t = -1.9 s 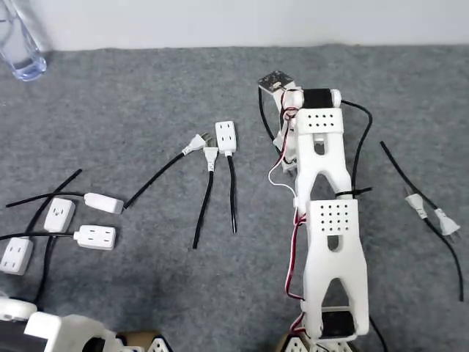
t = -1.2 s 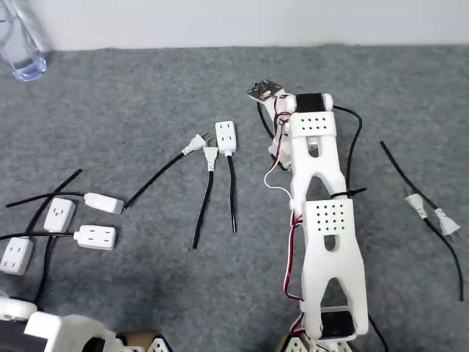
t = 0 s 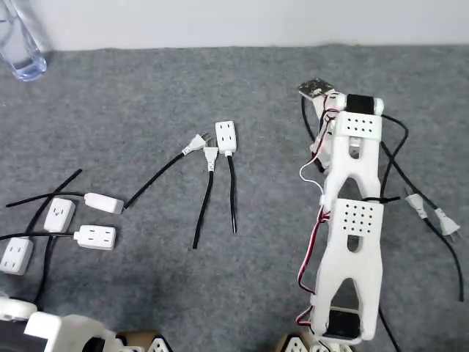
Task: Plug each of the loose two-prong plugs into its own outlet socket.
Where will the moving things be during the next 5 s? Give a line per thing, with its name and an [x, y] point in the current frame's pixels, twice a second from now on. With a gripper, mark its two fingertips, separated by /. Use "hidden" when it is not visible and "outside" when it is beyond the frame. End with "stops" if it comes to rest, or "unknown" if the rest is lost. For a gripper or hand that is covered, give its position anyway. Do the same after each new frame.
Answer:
white plug with black cord: [315, 143] [384, 160] [421, 169] [413, 185] stops
white plug with black cord: [419, 192] [424, 191] [433, 190] stops
white plug with black cord: [440, 238] [444, 241] [454, 249] stops
white outlet socket with black cord: [72, 199] [72, 199] [72, 199] [72, 199] [72, 199] [84, 184] [86, 181] stops
white outlet socket with black cord: [51, 248] [51, 248] [51, 248] [51, 248] [54, 244] [66, 224] [69, 220] stops
left gripper: [22, 302]/[34, 304] [22, 302]/[34, 304] [22, 302]/[34, 304] [22, 302]/[34, 304] [45, 295]/[57, 293] [60, 268]/[72, 268] [53, 226]/[65, 221] [57, 185]/[70, 177] [129, 164]/[143, 164] [162, 154]/[174, 159] [167, 150]/[179, 158]
right gripper: [321, 171]/[328, 166] [392, 184]/[399, 180] [432, 198]/[439, 194] [432, 205]/[449, 195] [385, 188]/[403, 180] [343, 216]/[357, 212] [322, 221]/[334, 219] [312, 220]/[324, 219] [326, 219]/[337, 219] [331, 219]/[343, 219] [331, 219]/[343, 219]

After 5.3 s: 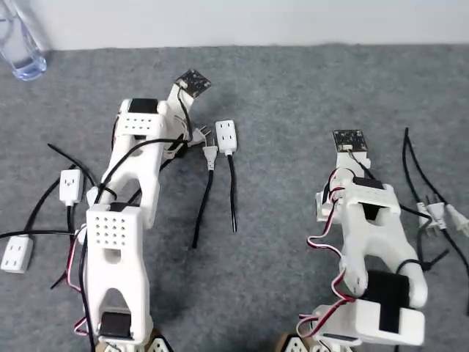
white plug with black cord: [169, 160] [168, 159] [168, 156] hidden hidden hidden [295, 222] [299, 229] [302, 234] stops
left gripper: [169, 147]/[182, 157] [171, 148]/[186, 159] [174, 150]/[180, 155] [163, 134]/[169, 138] [167, 120]/[173, 124] [218, 147]/[223, 152] [278, 196]/[281, 201] [309, 220]/[315, 227] [289, 179]/[304, 189] [168, 133]/[203, 131] [99, 158]/[133, 153]
right gripper: [331, 219]/[343, 219] [331, 219]/[343, 219] [331, 219]/[343, 219] [331, 219]/[343, 219] [331, 219]/[343, 219] [334, 219]/[346, 219] [366, 220]/[377, 223] [390, 222]/[400, 227] [383, 221]/[393, 225] [366, 217]/[378, 220] [350, 221]/[360, 215]

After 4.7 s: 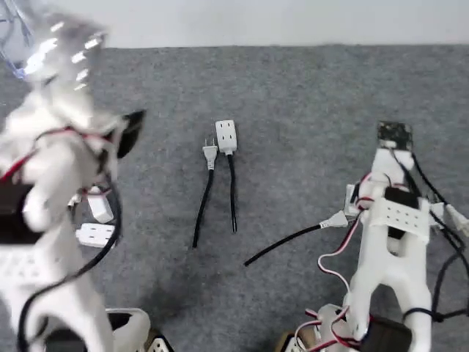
white plug with black cord: [302, 234] [302, 234] [302, 234] [302, 234] [302, 234] [300, 232] [323, 215] [363, 190] [379, 181] stops
left gripper: [99, 121]/[144, 111] [99, 183]/[125, 180] [102, 207]/[118, 207] stops
right gripper: [359, 216]/[371, 217] [343, 225]/[353, 213] [340, 234]/[344, 215] [337, 238]/[336, 216] [340, 237]/[337, 216] [341, 234]/[338, 220] [360, 220]/[360, 211] [394, 209]/[398, 201] [407, 207]/[417, 195] [416, 211]/[428, 197] [431, 217]/[444, 202]

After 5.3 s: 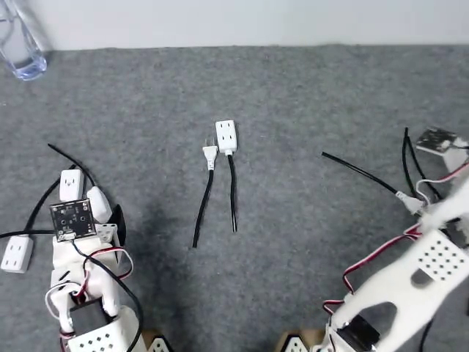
white plug with black cord: [413, 185] [413, 185] [413, 185] [412, 185] [409, 186] [409, 186] [396, 187] hidden hidden hidden [389, 188]
white plug with black cord: [434, 189] [434, 189] [434, 189] [432, 190] [430, 192] [433, 188] [417, 194] [404, 198] stops
left gripper: [103, 206]/[119, 205] [103, 206]/[119, 205] [103, 206]/[119, 205] [103, 206]/[119, 205] [103, 206]/[119, 205] [103, 206]/[119, 205] [103, 206]/[119, 205] [97, 206]/[119, 203] [88, 206]/[120, 200] [79, 205]/[120, 197] [90, 190]/[141, 183]
right gripper: [440, 220]/[453, 205] [444, 226]/[458, 212] [448, 232]/[462, 219] [450, 238]/[465, 228] [450, 241]/[464, 234] [458, 237]/[467, 229] [444, 230]/[455, 221] [412, 226]/[424, 217] [376, 225]/[389, 218] [339, 225]/[353, 218] [327, 221]/[339, 220]

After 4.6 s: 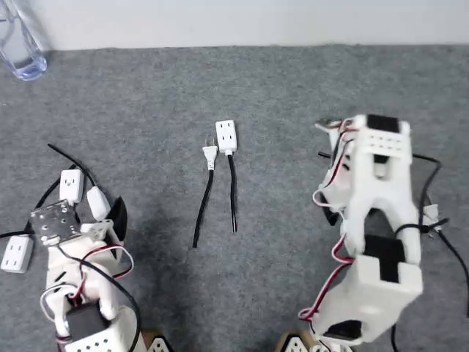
white outlet socket with black cord: [230, 170] [230, 170] [230, 170] [230, 170] [230, 170] [230, 170] [228, 170] [218, 171] [211, 189] [202, 210] [183, 228]
left gripper: [78, 205]/[120, 197] [93, 186]/[146, 180] [76, 144]/[138, 137] [139, 106]/[191, 99] [168, 133]/[211, 129] [196, 160]/[232, 160] [217, 185]/[243, 187] [212, 197]/[218, 198] [199, 210]/[204, 213] [176, 224]/[181, 228] [132, 233]/[139, 246]
right gripper: [332, 224]/[346, 219] [325, 220]/[337, 220] stops

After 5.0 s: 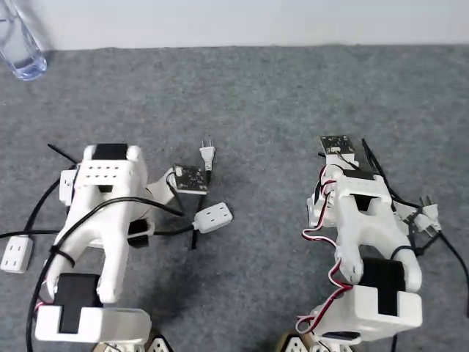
white plug with black cord: [204, 191] [204, 191] [204, 191] [204, 191] [204, 191] [201, 189] [203, 187] [229, 189] hidden hidden hidden
white outlet socket with black cord: [183, 228] [187, 248] [189, 256] stops
left gripper: [132, 233]/[139, 246] [155, 191]/[186, 207] [177, 167]/[216, 174] [186, 166]/[213, 167] [192, 174]/[219, 180] [196, 177]/[217, 183] [205, 177]/[212, 180] [240, 182]/[247, 186] [266, 196]/[278, 201] [292, 210]/[309, 216] [301, 219]/[321, 228]
right gripper: [322, 219]/[334, 219] [322, 219]/[334, 219] [322, 219]/[333, 219] [321, 219]/[332, 219] [320, 219]/[332, 219] [320, 219]/[332, 219] [321, 218]/[333, 218] [329, 218]/[341, 218] [361, 225]/[372, 228] [392, 233]/[402, 238] [410, 238]/[421, 243]

